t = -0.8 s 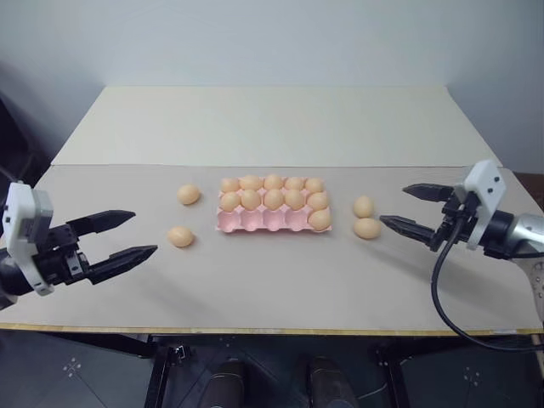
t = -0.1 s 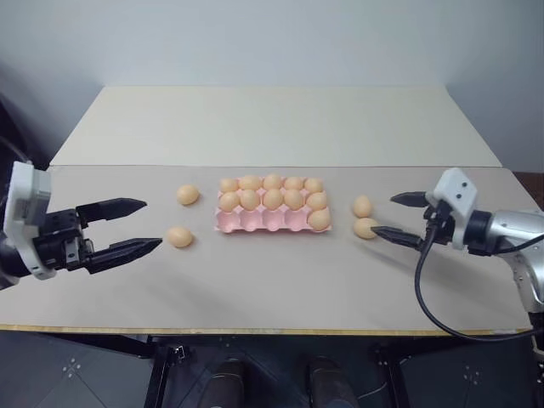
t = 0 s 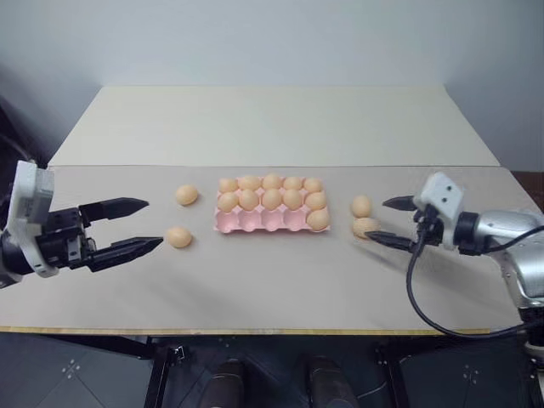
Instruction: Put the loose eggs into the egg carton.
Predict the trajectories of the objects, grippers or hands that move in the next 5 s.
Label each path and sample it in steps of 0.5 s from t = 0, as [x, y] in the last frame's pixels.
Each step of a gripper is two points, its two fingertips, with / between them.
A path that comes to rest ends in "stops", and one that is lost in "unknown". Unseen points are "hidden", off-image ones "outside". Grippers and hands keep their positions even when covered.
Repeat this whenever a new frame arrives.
brown egg: [366, 228] [363, 230] [321, 215] [294, 206] [293, 210] [292, 213] [291, 215] [288, 214] hidden [287, 214] [289, 215]
brown egg: [362, 207] [362, 207] hidden hidden hidden hidden [356, 200] [343, 182] [292, 193] [264, 213] [267, 218]
left gripper: [150, 203]/[164, 239] [154, 205]/[167, 241] [155, 195]/[169, 232] [156, 192]/[169, 229] [151, 198]/[164, 234] [146, 203]/[159, 239] [147, 204]/[161, 240] [146, 205]/[160, 240] [144, 207]/[158, 243] [142, 209]/[156, 244] [132, 213]/[150, 245]
right gripper: [382, 203]/[364, 233] [364, 219]/[349, 242] [323, 204]/[309, 225] [303, 193]/[289, 214] [333, 192]/[316, 214] [362, 190]/[342, 215] [366, 185]/[343, 206] [347, 169]/[326, 188] [295, 184]/[276, 201] [274, 174]/[254, 200] [322, 177]/[301, 209]

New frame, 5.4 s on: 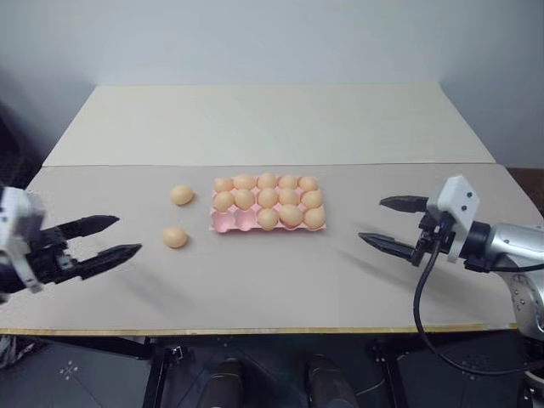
brown egg: [175, 237] [175, 237] [178, 236] [212, 222] [247, 210] [248, 219] stops
brown egg: [183, 195] [183, 195] [185, 194] [186, 194] [186, 194] [185, 194] [184, 194] [187, 193] [187, 193] [188, 189] [201, 187]
left gripper: [120, 218]/[142, 246] [149, 223]/[183, 236] [165, 226]/[196, 235] [205, 211]/[232, 224] [242, 194]/[267, 212] [223, 189]/[250, 211] [137, 190]/[166, 216] [133, 196]/[162, 215] [165, 180]/[197, 189] [184, 185]/[215, 190] [198, 182]/[223, 187]
right gripper: [379, 202]/[358, 234] [377, 195]/[356, 227] [374, 190]/[352, 222] [375, 189]/[351, 220] [378, 188]/[352, 218] [381, 185]/[353, 216] [378, 183]/[352, 214] [374, 183]/[349, 213] [372, 180]/[347, 210] [375, 177]/[349, 208] [379, 176]/[351, 206]

